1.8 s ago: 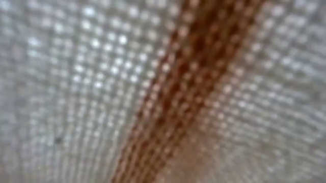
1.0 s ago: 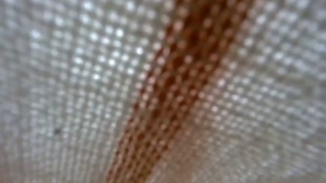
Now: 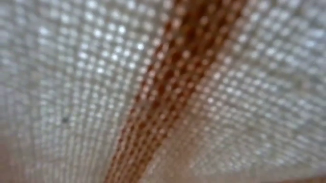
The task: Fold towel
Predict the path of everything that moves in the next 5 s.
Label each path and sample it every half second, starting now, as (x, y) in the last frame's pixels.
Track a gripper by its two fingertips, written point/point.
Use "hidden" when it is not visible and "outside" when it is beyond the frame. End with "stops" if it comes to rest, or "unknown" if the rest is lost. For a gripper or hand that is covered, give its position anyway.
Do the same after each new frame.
robot's left gripper: (27, 143)/(30, 142) (24, 116)/(24, 116) (25, 97)/(25, 97) (14, 87)/(16, 86) (37, 111)/(45, 108) (33, 128)/(48, 123) (45, 138)/(55, 134) (52, 128)/(53, 128) (36, 122)/(42, 120) (56, 115)/(65, 112) (39, 124)/(48, 124)

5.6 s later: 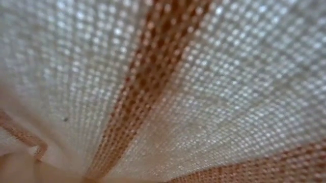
robot's left gripper: (37, 133)/(48, 132) (57, 130)/(59, 129) (57, 122)/(57, 122) (54, 91)/(54, 91) (45, 114)/(54, 113) (48, 127)/(60, 126) (52, 133)/(62, 131) (62, 112)/(62, 112) (66, 71)/(66, 71) outside outside
robot's right gripper: outside outside outside outside outside outside outside outside outside (313, 39)/(313, 39) (280, 57)/(280, 57)

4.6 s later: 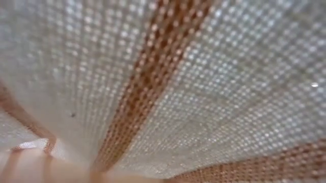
robot's left gripper: outside outside outside outside outside outside/(11, 133) outside outside/(2, 120) outside outside outside
robot's right gripper: (302, 44)/(302, 44) (275, 59)/(275, 59) (267, 67)/(267, 67) (267, 67)/(267, 67) (269, 68)/(269, 68) (268, 67)/(268, 67) (267, 67)/(267, 67) (266, 66)/(266, 66) stops

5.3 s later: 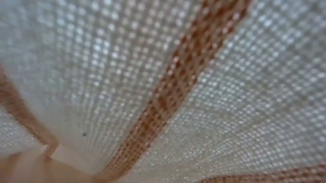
white towel with orange stripes: (163, 91) (163, 91) (163, 91) (158, 95) (155, 98) (155, 98) (155, 98) (155, 103) (153, 133) (152, 144) (152, 144)
robot's left gripper: outside outside outside outside outside outside outside outside outside outside (16, 99)/(18, 98)
robot's right gripper: (264, 65)/(264, 65) (267, 52)/(267, 52) (253, 48)/(253, 48) (238, 53)/(238, 53) (242, 56)/(239, 54) (293, 69)/(284, 71) (286, 86)/(286, 86) (283, 122)/(283, 122) (257, 148)/(257, 148) (259, 114)/(259, 114) (274, 109)/(274, 109)

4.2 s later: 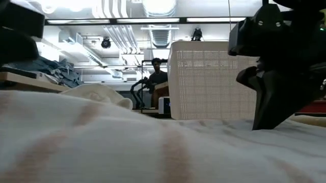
white towel with orange stripes: (152, 144) (152, 144) (152, 144) (152, 144) (152, 144) (152, 144) (162, 149) (165, 150) stops
robot's left gripper: outside outside (10, 75)/(11, 73) outside outside outside outside outside outside outside outside
robot's right gripper: (261, 138)/(261, 138) (267, 113)/(267, 113) (302, 101)/(302, 101) outside outside outside outside outside outside outside outside

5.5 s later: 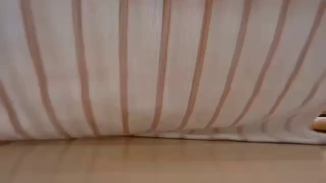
white towel with orange stripes: (163, 70) (163, 77) (163, 91) (163, 91) (163, 91) (158, 106) (153, 125) (151, 133) (152, 136) (153, 138) (160, 139)
robot's left gripper: outside outside outside outside outside (48, 50)/(48, 50) (49, 76)/(51, 77) (56, 76)/(59, 77) (76, 113)/(79, 115) (65, 131)/(68, 134) (72, 118)/(74, 121)
robot's right gripper: outside outside outside outside outside (250, 61)/(250, 61) (237, 76)/(232, 73) (247, 75)/(237, 80) (263, 114)/(253, 115) (289, 139)/(282, 138) (320, 103)/(312, 105)

